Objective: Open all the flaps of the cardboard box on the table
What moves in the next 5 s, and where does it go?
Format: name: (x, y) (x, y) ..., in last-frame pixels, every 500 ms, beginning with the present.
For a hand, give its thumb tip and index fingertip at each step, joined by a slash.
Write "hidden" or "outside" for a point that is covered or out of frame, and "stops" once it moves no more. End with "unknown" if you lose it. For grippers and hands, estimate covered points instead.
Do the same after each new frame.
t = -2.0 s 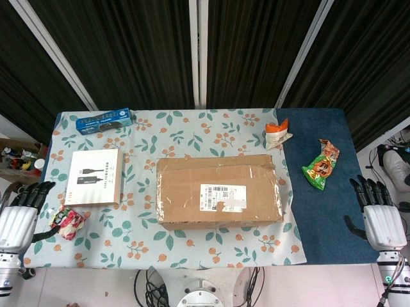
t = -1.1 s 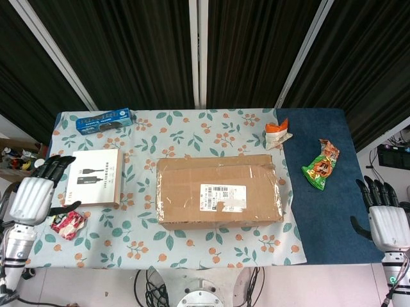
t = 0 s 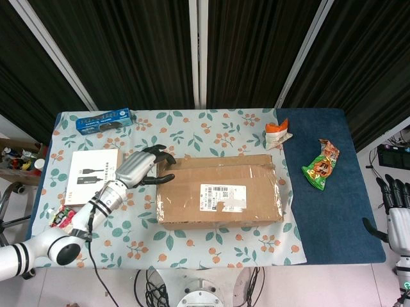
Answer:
brown cardboard box: (219, 192) (219, 192) (220, 193) (220, 193) (220, 203) (219, 202) (219, 199) (219, 199) (219, 199) (219, 198) (219, 194)
left robot hand: (174, 176)/(176, 163) (178, 184)/(182, 170) (180, 184)/(184, 169) (167, 198)/(177, 186) (147, 208)/(152, 210) (121, 209)/(119, 182) (81, 209)/(67, 162) (62, 211)/(43, 166) (61, 212)/(41, 168) stops
right robot hand: (364, 218)/(377, 178) (364, 218)/(377, 178) (364, 217)/(378, 177) (358, 216)/(370, 176) (350, 216)/(360, 176) (323, 212)/(324, 171) (275, 208)/(262, 168) (253, 213)/(235, 173) (252, 212)/(233, 173) (249, 197)/(231, 159) (245, 149)/(227, 114)

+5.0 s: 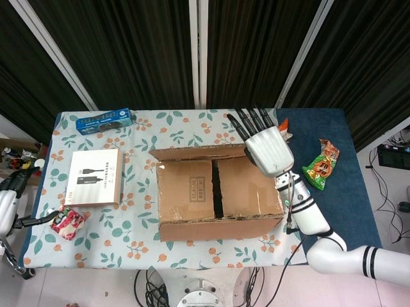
brown cardboard box: (219, 194) (218, 187) (219, 197) (219, 197) (219, 197) (219, 197) (221, 196) (222, 196) (229, 195) (232, 193) (240, 193)
left robot hand: (58, 212)/(40, 168) (55, 210)/(36, 167) (63, 211)/(45, 168) (65, 211)/(48, 169) (62, 211)/(44, 169) (59, 212)/(41, 170) (59, 212)/(41, 171) (63, 212)/(45, 170) (70, 211)/(57, 169) (81, 212)/(69, 168) (92, 212)/(81, 168)
right robot hand: (245, 149)/(227, 114) (244, 120)/(233, 84) (246, 158)/(229, 139) (249, 185)/(234, 180) (237, 193)/(223, 189) (229, 196)/(215, 193) (231, 195)/(218, 192) (239, 189)/(226, 184) (266, 180)/(252, 176) (307, 184)/(288, 171) (357, 183)/(335, 173)

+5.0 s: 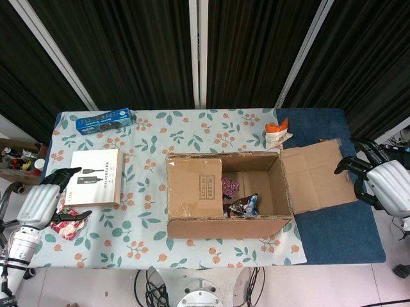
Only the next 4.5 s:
brown cardboard box: (240, 193) (229, 195) (229, 195) (228, 195) (225, 195) (224, 194) (220, 194) (215, 194) (222, 194) (222, 194)
left robot hand: (92, 212)/(81, 168) (88, 212)/(76, 168) (74, 210)/(59, 167) (67, 209)/(50, 166) (65, 211)/(47, 167) (59, 212)/(40, 168) (54, 213)/(33, 169) (49, 214)/(27, 170) (49, 214)/(28, 171) (50, 216)/(33, 172)
right robot hand: (357, 183)/(335, 173) (316, 175)/(293, 148) (252, 189)/(226, 159) (220, 184)/(195, 155) (211, 177)/(181, 144) (186, 170)/(153, 136) (156, 179)/(122, 147) (165, 175)/(134, 143) (244, 170)/(223, 134) (354, 209)/(349, 166)

